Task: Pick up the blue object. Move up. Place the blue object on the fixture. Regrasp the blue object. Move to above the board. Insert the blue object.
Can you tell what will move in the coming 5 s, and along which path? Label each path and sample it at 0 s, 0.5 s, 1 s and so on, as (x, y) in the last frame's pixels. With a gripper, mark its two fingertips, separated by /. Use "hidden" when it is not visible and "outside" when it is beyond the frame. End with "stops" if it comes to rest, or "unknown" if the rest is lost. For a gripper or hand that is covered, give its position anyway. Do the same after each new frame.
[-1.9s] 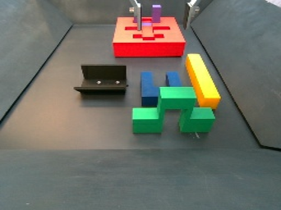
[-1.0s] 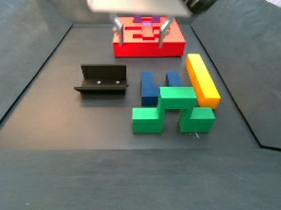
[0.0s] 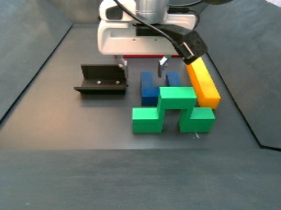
blue U-shaped block: (162, 89) (162, 89) (162, 89) (162, 89) (162, 88) (163, 87) (161, 84) (151, 75) (141, 66) (124, 62) (106, 61)
gripper: (126, 75)/(157, 75) (133, 73)/(163, 73) (126, 75)/(156, 76) (135, 79)/(153, 79) (140, 77)/(153, 77) (140, 76)/(153, 76) (140, 76)/(153, 76) (140, 62)/(153, 62) (123, 53)/(138, 55) (103, 44)/(118, 48) (85, 42)/(100, 45)

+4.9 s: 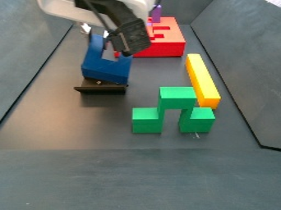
blue U-shaped block: (108, 61) (101, 59) (95, 58) (89, 57) (89, 57) (90, 58) (96, 62) (95, 65) (96, 67) stops
gripper: (88, 42)/(104, 46) (73, 40)/(89, 44) (69, 48)/(84, 50) (66, 42)/(81, 44) (66, 41)/(81, 44) (68, 38)/(84, 39) (71, 46)/(86, 47) (73, 51)/(87, 51) (64, 50)/(96, 51) (64, 50)/(96, 51) (60, 36)/(92, 38)

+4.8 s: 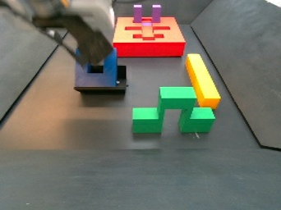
gripper: (60, 41)/(92, 42) (62, 34)/(92, 35) (65, 28)/(93, 29) (64, 21)/(92, 23) (53, 23)/(84, 25) (50, 29)/(85, 32) (57, 32)/(92, 37) (61, 37)/(95, 44) (62, 41)/(96, 47) (64, 49)/(95, 54) (64, 57)/(95, 61)

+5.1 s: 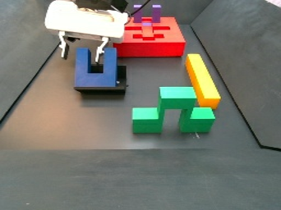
blue U-shaped block: (96, 68) (95, 67) (95, 66) (95, 66) (89, 43) hidden hidden hidden hidden hidden hidden
gripper: (64, 58)/(95, 62) (74, 58)/(87, 60) (75, 57)/(89, 59) (76, 57)/(90, 59) (70, 50)/(85, 51) outside outside outside outside outside outside

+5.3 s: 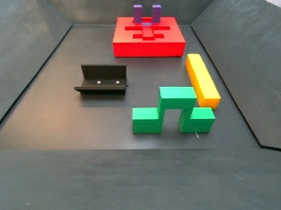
blue U-shaped block: hidden (147, 3) (148, 10) (149, 17) (151, 20) (150, 20) (148, 21) (151, 21) (148, 20) (149, 22) (149, 25)
gripper: outside outside (130, 11)/(142, 11) (127, 13)/(139, 13) (132, 11)/(144, 12) (129, 11)/(141, 12) (130, 12)/(142, 13) (133, 12)/(145, 13) (130, 11)/(141, 12) (130, 12)/(142, 14) (134, 10)/(145, 11)

